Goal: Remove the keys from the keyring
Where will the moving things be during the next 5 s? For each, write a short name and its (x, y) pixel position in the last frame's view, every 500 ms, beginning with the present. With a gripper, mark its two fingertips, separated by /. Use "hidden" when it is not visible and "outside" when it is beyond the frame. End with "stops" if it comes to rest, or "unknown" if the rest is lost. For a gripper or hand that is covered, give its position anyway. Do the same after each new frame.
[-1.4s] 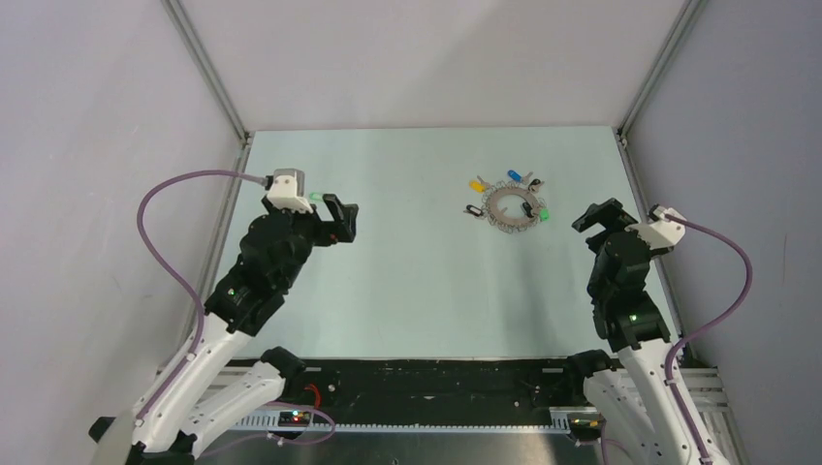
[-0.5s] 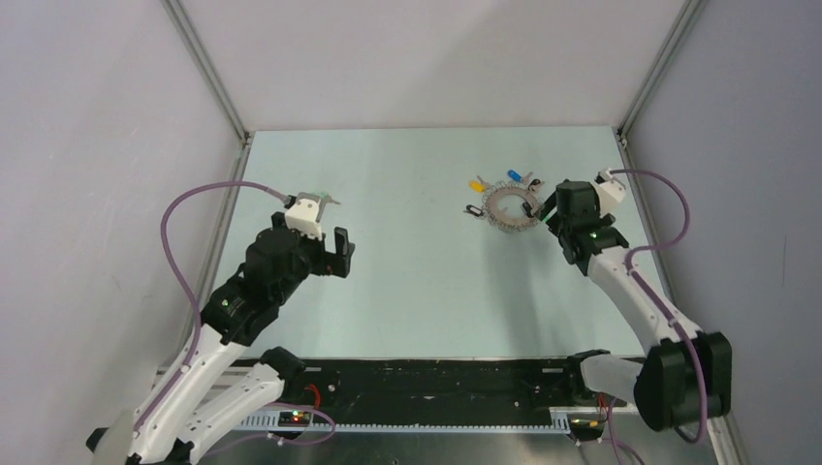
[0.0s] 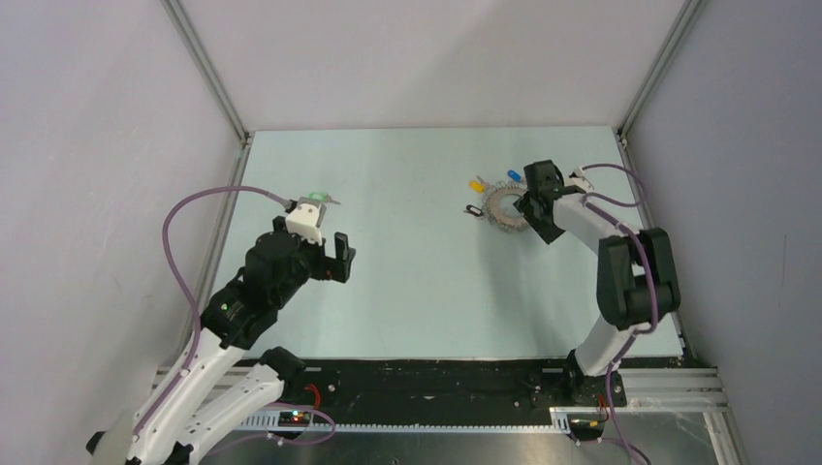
large metal keyring with tagged keys: (511, 207) (502, 212) (493, 217) (484, 230) (480, 242) (477, 246) (473, 237) (465, 239) (458, 250) (451, 246) (450, 263)
robot's left gripper: (315, 239)/(354, 250) (314, 239)/(353, 249) (315, 240)/(353, 250) (318, 241)/(356, 250) (379, 241)/(411, 254) (420, 222)/(448, 246) (445, 227)/(465, 257) (454, 250)/(455, 251) (447, 244)/(449, 246) (433, 222)/(435, 224) (445, 247)/(446, 250)
robot's right gripper: (525, 212)/(545, 234) (510, 206)/(526, 225) (512, 219)/(513, 220) (510, 222)/(510, 222) (497, 216)/(497, 216) (490, 216)/(490, 216) (484, 204)/(484, 204) (475, 203)/(475, 203) (476, 214)/(496, 207) (473, 214)/(494, 206) (478, 227)/(495, 212)

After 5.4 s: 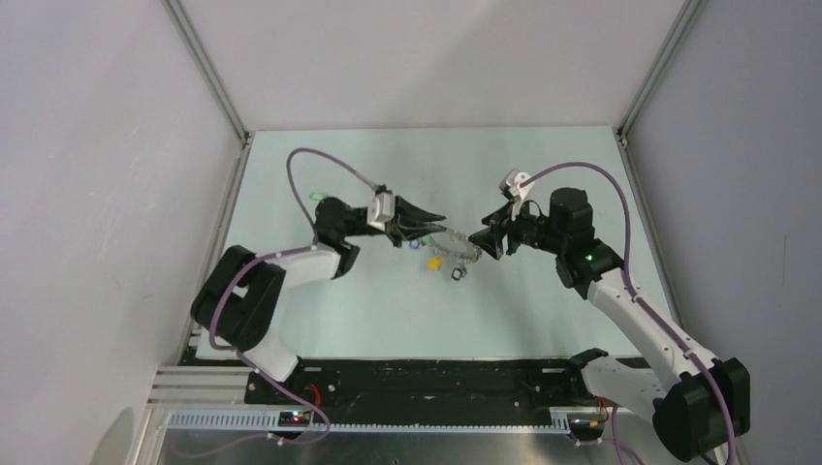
large metal keyring with tagged keys: (450, 247) (445, 231) (442, 225) (442, 225) (441, 213) (441, 197) (440, 182) (439, 185) (438, 186) (439, 190) (436, 213)
robot's left gripper: (446, 223)/(446, 226) (444, 205)/(443, 206) (443, 206)/(443, 206) (437, 185)/(438, 206) (397, 183)/(413, 201) (399, 193)/(416, 210) (420, 211)/(429, 227) (424, 206)/(431, 219) (428, 216)/(429, 217) (427, 212)/(427, 212) (419, 206)/(419, 206)
robot's right gripper: (470, 237)/(482, 221) (472, 223)/(484, 204) (450, 236)/(458, 214) (450, 223)/(450, 223) (459, 207)/(459, 207) (450, 190)/(450, 190) (447, 191)/(447, 191) (445, 195)/(445, 195) (445, 196)/(445, 196) (447, 195)/(447, 195) (446, 215)/(446, 215)

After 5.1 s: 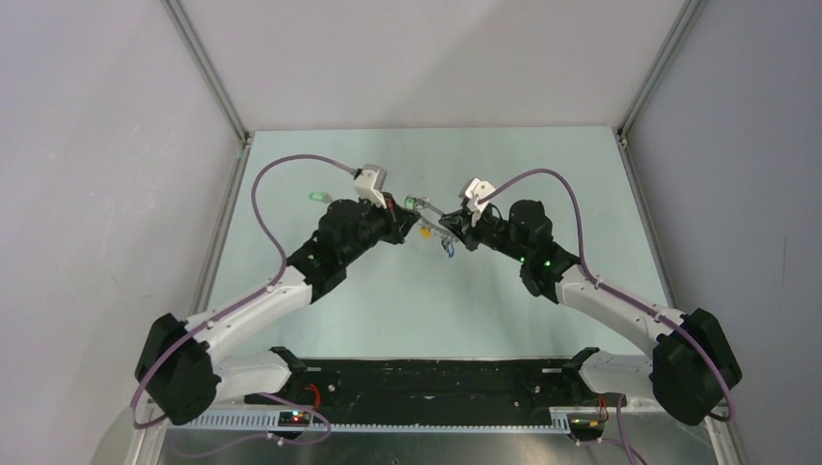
large metal keyring with tagged keys: (434, 221) (435, 228) (402, 191) (454, 224) (418, 227) (435, 257) (435, 262) (433, 263) (445, 228) (427, 250) (439, 252)
robot's left gripper: (416, 211)/(416, 211) (413, 217)/(413, 217) (388, 177)/(388, 177) (417, 210)/(417, 210) (420, 205)/(420, 205) (428, 224)/(428, 224) (424, 241)/(424, 241) (431, 243)/(431, 243) (432, 204)/(432, 204) (425, 222)/(425, 222) (425, 229)/(425, 229)
robot's right gripper: (443, 217)/(443, 217) (445, 223)/(446, 222) (469, 207)/(495, 194) (486, 201)/(508, 195) (499, 195)/(519, 191) (456, 229)/(469, 215) (446, 241)/(452, 229) (447, 251)/(452, 240) (460, 245)/(467, 234) (465, 240)/(472, 228) (447, 243)/(452, 231)

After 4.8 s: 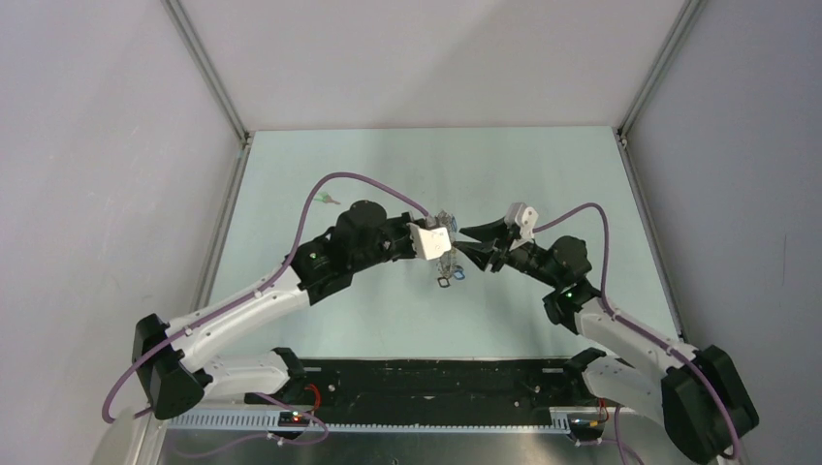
large metal keyring with tagged keys: (444, 247) (427, 262) (419, 242) (419, 237) (431, 249) (434, 232) (437, 232) (441, 232) (442, 232) (436, 229) (432, 231)
robot's left gripper: (427, 225)/(427, 225) (421, 232)/(421, 232) (416, 223)/(416, 223) (413, 208)/(413, 208) (422, 215)/(422, 215) (422, 213)/(422, 213) (421, 208)/(421, 208) (420, 208)/(420, 208) stops
robot's right gripper: (453, 241)/(459, 230) (438, 241)/(441, 231) (429, 236)/(431, 227) (429, 219)/(433, 206) (428, 219)/(429, 213) (435, 212)/(435, 212) (440, 206)/(440, 206) (444, 206)/(444, 206) (445, 204)/(445, 204) (441, 196)/(441, 196) (427, 198)/(427, 198)

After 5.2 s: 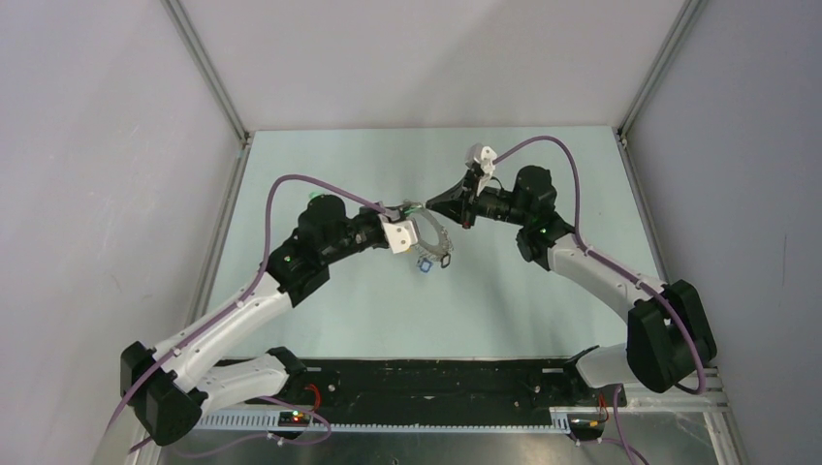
large metal keyring with tagged keys: (429, 235) (430, 247) (438, 245) (424, 257) (428, 251) (427, 232) (429, 236) (426, 229) (425, 253) (414, 259) (417, 248)
robot's left gripper: (412, 208)/(412, 208) (414, 214)/(414, 214) (418, 219)/(418, 219) (415, 219)/(415, 219) (408, 217)/(408, 217) (411, 216)/(411, 216) (414, 216)/(414, 216) (406, 212)/(406, 212) (405, 221)/(405, 221) stops
robot's right gripper: (427, 202)/(427, 202) (429, 218)/(430, 208) (426, 229)/(426, 217) (424, 223)/(424, 223) (429, 217)/(429, 217) (429, 206)/(429, 206) (434, 198)/(434, 198) (424, 202)/(424, 202) (419, 223)/(419, 223) stops

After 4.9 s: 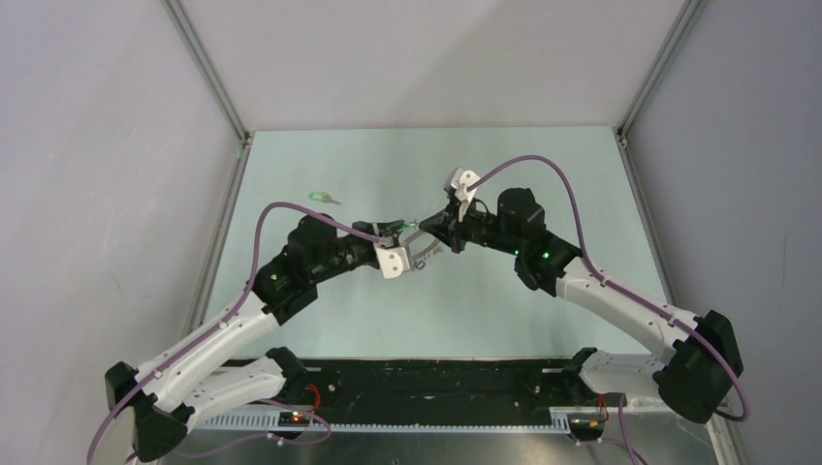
large metal keyring with tagged keys: (416, 249) (422, 242) (429, 236) (429, 235) (430, 238) (425, 245) (420, 244) (416, 246) (409, 255) stops
robot's right gripper: (421, 223)/(421, 223) (422, 216)/(422, 216) (427, 207)/(427, 207) (426, 207)/(426, 207) (432, 208)/(432, 208) (425, 216)/(425, 216) (427, 210)/(427, 210) (428, 216)/(432, 209) (424, 227)/(427, 217) (418, 231)/(421, 220) (416, 230)/(417, 225)

